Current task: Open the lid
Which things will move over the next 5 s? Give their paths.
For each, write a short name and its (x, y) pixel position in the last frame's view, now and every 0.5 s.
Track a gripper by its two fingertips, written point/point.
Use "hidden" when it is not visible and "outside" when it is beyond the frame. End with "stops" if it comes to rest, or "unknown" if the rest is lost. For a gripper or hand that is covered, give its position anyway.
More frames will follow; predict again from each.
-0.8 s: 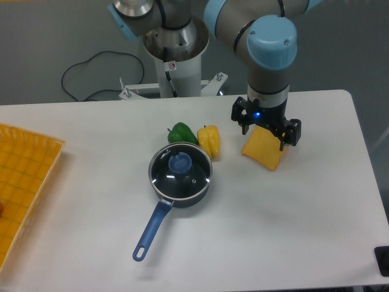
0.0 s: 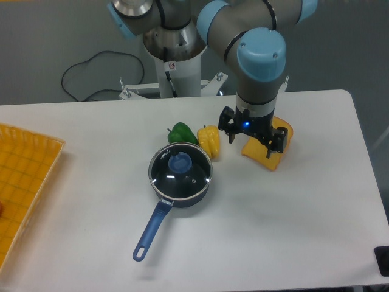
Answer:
gripper: (268, 155)/(233, 142) (254, 156)/(218, 146) (235, 152)/(199, 150) (225, 151)/(190, 158) (219, 157)/(186, 168) (204, 162)/(171, 173) (194, 160)/(162, 174) (193, 158)/(162, 172) (195, 158)/(164, 173) stops

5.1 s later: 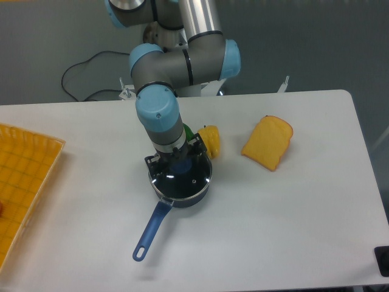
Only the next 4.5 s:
glass pot lid with blue knob: (181, 171) (181, 171) (181, 171) (181, 171) (181, 173) (178, 176) (176, 175) (177, 176) (179, 178) (181, 179)
gripper: (196, 159)/(166, 174) (195, 158)/(165, 172) (193, 159)/(168, 172) (192, 161)/(171, 171) (189, 164)/(176, 170) (187, 169)/(173, 174) (182, 170)/(168, 170) (185, 172)/(171, 168) (186, 179)/(174, 171) (189, 179)/(177, 171)

